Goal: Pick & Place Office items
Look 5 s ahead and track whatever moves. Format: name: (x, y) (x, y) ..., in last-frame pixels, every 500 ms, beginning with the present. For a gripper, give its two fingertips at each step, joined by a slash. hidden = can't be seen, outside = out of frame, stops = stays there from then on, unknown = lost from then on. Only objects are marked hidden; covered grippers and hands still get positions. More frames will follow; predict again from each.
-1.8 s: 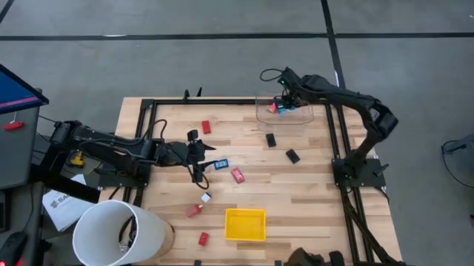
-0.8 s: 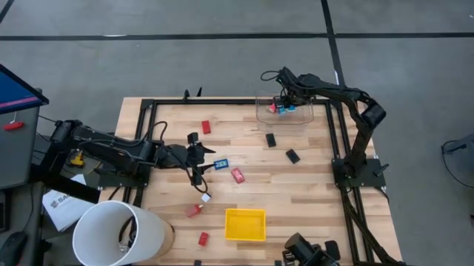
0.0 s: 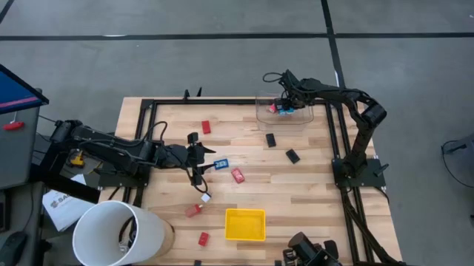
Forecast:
robot's left gripper: (216, 152)/(217, 163) (216, 152)/(217, 163) (214, 153)/(215, 164) (204, 155)/(205, 165) (196, 175)/(198, 185) (201, 183)/(204, 192) (201, 181)/(205, 188) (202, 189)/(208, 197) (202, 191)/(208, 200) stops
robot's right gripper: (287, 107)/(292, 107) (282, 106)/(290, 105) (277, 106)/(285, 104) (274, 112)/(283, 108) (267, 140)/(274, 133) (267, 147)/(274, 139) (267, 149)/(274, 140) (269, 150)/(276, 141) stops

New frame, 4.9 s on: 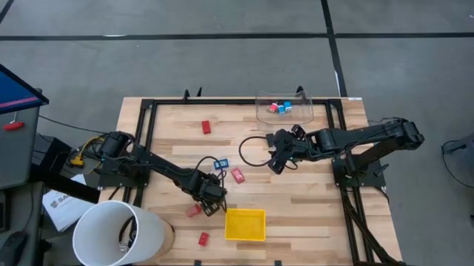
white stamp with black knob: hidden hidden hidden hidden hidden (221, 180) (232, 187) stops
robot's left gripper: (201, 194)/(207, 202) (200, 195)/(206, 203) (201, 195)/(206, 203) (202, 197)/(205, 202) (213, 196)/(214, 202) (220, 182)/(218, 187) (232, 190)/(229, 193) stops
robot's right gripper: (269, 152)/(276, 143) (269, 152)/(276, 143) (269, 152)/(276, 143) (269, 152)/(276, 143) (266, 157)/(271, 146) (257, 180)/(256, 166) (252, 191)/(249, 178) (242, 193)/(238, 180) (240, 194)/(236, 181) (235, 193)/(230, 180) (234, 192)/(231, 182)

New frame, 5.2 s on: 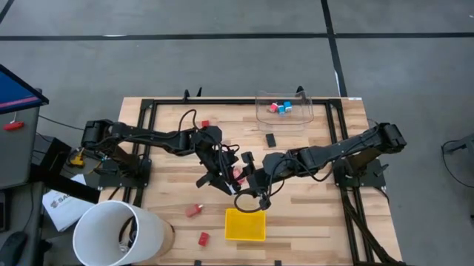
white stamp with black knob: (235, 188) (241, 174) (247, 159) (257, 136) (276, 104) (287, 108) (290, 108) hidden hidden hidden hidden
robot's left gripper: (236, 190)/(232, 194) (238, 180)/(230, 187) (231, 148)/(227, 160) (224, 144)/(222, 155) (223, 147)/(221, 158) (223, 149)/(220, 161) stops
robot's right gripper: (234, 192)/(231, 184) (235, 189)/(233, 182) (246, 173)/(245, 165) (251, 141)/(252, 134) (278, 98)/(283, 96) (292, 101)/(297, 100) (295, 104)/(301, 103) (294, 106)/(300, 105) (292, 105)/(298, 104) (287, 105)/(293, 104) (283, 105)/(288, 104)

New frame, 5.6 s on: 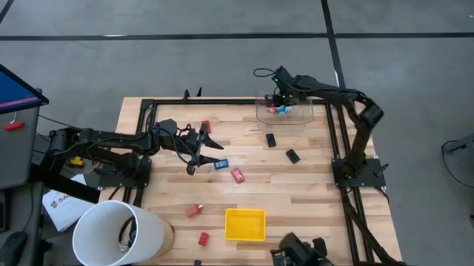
white stamp with black knob: hidden (279, 106) (279, 108) (277, 110) (273, 115) (269, 116) stops
robot's left gripper: (224, 149)/(221, 160) (223, 153)/(220, 163) (223, 154)/(220, 165) (223, 154)/(220, 165) (215, 152)/(213, 162) (210, 164)/(208, 174) (202, 180)/(200, 190) (191, 186)/(193, 196) (192, 195)/(193, 206) (198, 183)/(201, 190) (190, 188)/(195, 194)
robot's right gripper: (277, 104)/(282, 103) (278, 102)/(284, 101) (278, 104)/(284, 103) (274, 103)/(283, 101) (277, 104)/(285, 100) (275, 132)/(283, 124) (284, 169)/(291, 159) (289, 178)/(297, 169) (291, 176)/(299, 167) (292, 174)/(301, 165) (295, 173)/(303, 164)

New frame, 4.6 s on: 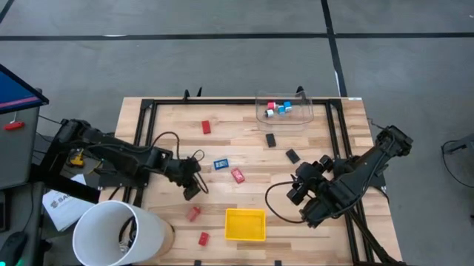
red stamp: (193, 214) (193, 214) (193, 214) (193, 214) (193, 214) hidden hidden (246, 168) (259, 175) (262, 175) (263, 172)
robot's left gripper: (196, 185)/(199, 192) (189, 192)/(194, 198) (188, 204)/(194, 212) (187, 209)/(193, 217) (186, 210)/(192, 218) (193, 205)/(196, 209) (213, 174)/(216, 179) (246, 162)/(248, 166) (258, 175)/(257, 180) (261, 172)/(260, 177) (262, 164)/(261, 169)
robot's right gripper: (292, 174)/(301, 165) (296, 173)/(304, 164) (297, 174)/(305, 164) (297, 175)/(305, 165) (297, 175)/(305, 165) (297, 175)/(305, 165) (297, 174)/(304, 164) (297, 174)/(304, 163) (289, 179)/(292, 168) (271, 177)/(271, 165) (268, 178)/(267, 166)

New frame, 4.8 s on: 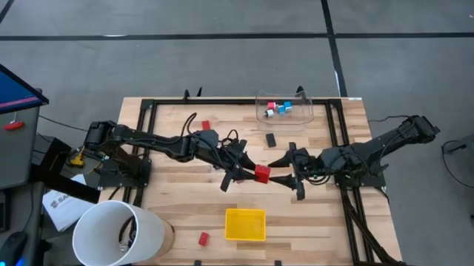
red stamp: (262, 174) (263, 168) (264, 163) (265, 150) (276, 115) (289, 99) (287, 99) (293, 110) (297, 118) stops
robot's left gripper: (262, 170)/(260, 175) (262, 162)/(261, 168) (263, 162)/(262, 168) (261, 162)/(259, 174) (242, 154)/(242, 165) (212, 138)/(213, 148) (214, 154)/(213, 164) (210, 178)/(208, 186) (208, 206)/(204, 216) (207, 220)/(204, 227) (206, 210)/(211, 216)
robot's right gripper: (268, 179)/(267, 167) (267, 175)/(267, 163) (266, 169)/(266, 163) (265, 158)/(265, 152) (278, 114)/(281, 111) (285, 102)/(289, 101) (285, 99)/(289, 98) (285, 101)/(293, 99) (282, 87)/(290, 85) stops

